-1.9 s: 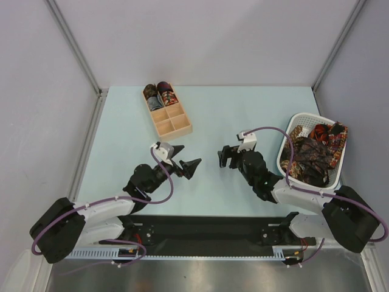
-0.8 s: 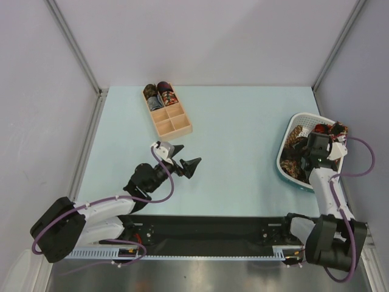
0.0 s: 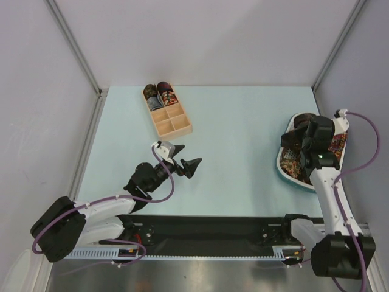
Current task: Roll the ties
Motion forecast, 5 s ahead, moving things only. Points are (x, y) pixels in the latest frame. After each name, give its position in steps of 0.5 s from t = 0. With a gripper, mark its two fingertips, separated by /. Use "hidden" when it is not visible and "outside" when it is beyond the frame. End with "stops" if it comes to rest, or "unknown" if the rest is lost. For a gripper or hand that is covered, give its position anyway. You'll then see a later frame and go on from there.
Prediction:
dark brown patterned tie: (301, 140) (265, 109) (212, 159) (209, 163) (209, 163) (211, 161) (223, 152) (236, 142) (239, 137) (237, 135) (217, 140)
robot's left gripper: (185, 145)/(201, 157) (183, 145)/(199, 155) (165, 144)/(185, 147) (164, 146)/(184, 147) (163, 147)/(183, 148) (166, 146)/(186, 149) (181, 145)/(200, 153) (193, 154)/(211, 164) (189, 173)/(197, 176) (169, 155)/(169, 155) (147, 141)/(147, 141)
robot's right gripper: (301, 126)/(301, 126) (267, 94)/(267, 94) (216, 138)/(234, 134) (219, 149)/(235, 148) (211, 163)/(223, 160) (218, 166)/(218, 166) (252, 132)/(252, 132) (253, 127)/(253, 127) (255, 126)/(255, 126) (262, 123)/(262, 123) (252, 129)/(266, 135)

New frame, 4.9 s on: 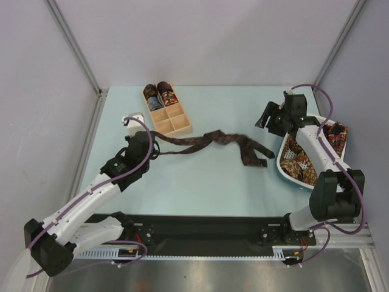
dark brown patterned tie: (219, 139) (209, 147) (206, 149) (205, 150) (208, 145) (217, 131) (230, 116) (231, 114) (229, 113) (231, 105) (236, 99)
robot's left gripper: (147, 140)/(147, 140) (147, 146)/(147, 146) (135, 157)/(156, 152) (133, 165)/(152, 154) (135, 172)/(151, 159) (145, 160)/(162, 152) (164, 132)/(182, 134) (175, 127)/(192, 138) (182, 145)/(198, 155) (204, 150)/(218, 166) (210, 144)/(229, 154)
robot's right gripper: (256, 125)/(268, 130) (233, 151)/(251, 151) (228, 138)/(247, 145) (222, 135)/(236, 149) (231, 146)/(233, 148) (231, 115)/(231, 115) (233, 82)/(233, 82) (221, 90)/(221, 90) (220, 86)/(220, 86) (223, 79)/(223, 79) (231, 69)/(231, 69)

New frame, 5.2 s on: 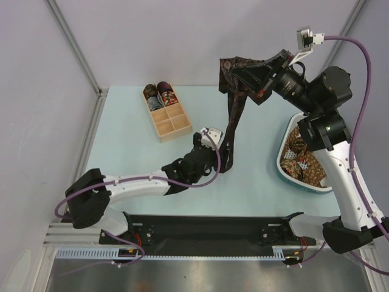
dark brown patterned tie: (238, 97) (252, 85) (249, 105) (247, 126) (246, 134) (247, 133) (249, 137) (249, 137) (248, 137) (238, 126) (224, 145)
robot's left gripper: (210, 142)/(229, 150) (209, 148)/(223, 152) (189, 149)/(192, 149) (163, 150)/(168, 150) (172, 158)/(193, 160) (184, 164)/(199, 157) (189, 168)/(199, 156) (191, 169)/(196, 163) (188, 159)/(188, 159) (178, 134)/(178, 134) (165, 152)/(165, 152)
robot's right gripper: (233, 68)/(233, 68) (254, 52)/(254, 52) (263, 65)/(263, 65) (247, 89)/(247, 89) (246, 89)/(246, 89) (247, 87)/(247, 87) (246, 94)/(246, 94) (247, 95)/(247, 95) (250, 96)/(250, 96) (254, 79)/(254, 79) (248, 104)/(255, 111)

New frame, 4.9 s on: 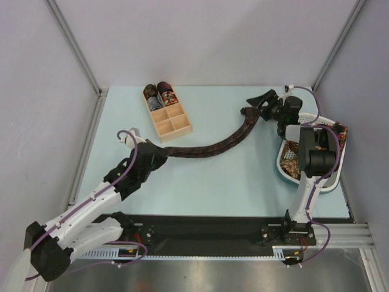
dark brown patterned tie: (225, 145) (217, 148) (213, 148) (212, 149) (210, 150) stops
robot's left gripper: (167, 150)/(167, 150) (156, 159)/(156, 159) (140, 163)/(140, 163) (139, 167)/(139, 167) (139, 168)/(139, 168) (139, 167)/(139, 167) (139, 167)/(139, 167) (139, 167)/(139, 167) (138, 167)/(138, 167) (138, 167)/(138, 167) (132, 170)/(140, 163)
robot's right gripper: (248, 100)/(254, 108) (247, 107)/(258, 115) (252, 119)/(267, 128) (243, 108)/(260, 116) (239, 116)/(252, 121) (242, 119)/(249, 121) (247, 119)/(247, 119) (257, 125)/(257, 125) (256, 129)/(262, 132) (252, 129)/(261, 135) (253, 130)/(260, 135)

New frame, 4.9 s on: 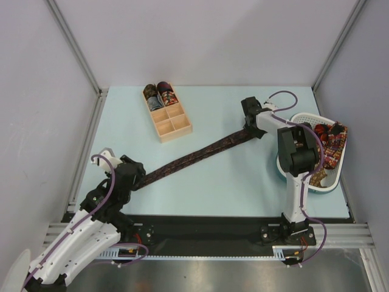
dark brown patterned tie: (208, 151) (216, 148) (233, 137) stops
robot's left gripper: (132, 170)/(140, 163) (130, 170)/(139, 163) (137, 167)/(146, 161) (149, 165)/(161, 160) (152, 163)/(170, 158) (152, 162)/(170, 158) (144, 156)/(163, 152) (137, 162)/(156, 155) (129, 165)/(146, 154) (125, 166)/(142, 154) (125, 167)/(141, 155)
robot's right gripper: (252, 130)/(260, 135) (260, 126)/(260, 126) (273, 103)/(280, 109) (258, 103)/(273, 111) (223, 134)/(240, 135) (217, 146)/(234, 143) (209, 150)/(225, 145) (187, 162)/(198, 154) (171, 174)/(179, 165) (173, 183)/(181, 174) (176, 179)/(178, 176)

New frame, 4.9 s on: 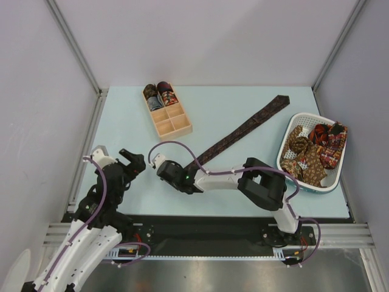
dark brown patterned tie: (233, 137) (236, 135) (239, 133) stops
robot's left gripper: (124, 167)/(141, 155) (133, 163)/(150, 154) (152, 157)/(170, 154) (167, 154)/(186, 157) (171, 153)/(190, 159) (180, 154)/(196, 166) (193, 155)/(203, 166) (189, 159)/(196, 168) (194, 161)/(198, 166) stops
robot's right gripper: (176, 179)/(179, 176) (180, 167)/(180, 167) (185, 162)/(185, 162) (192, 162)/(192, 162) (195, 161)/(195, 161) (196, 162)/(196, 162) (196, 162)/(196, 162) (196, 162)/(196, 162) (197, 162)/(197, 162) (198, 161)/(200, 161) (200, 162)/(200, 162)

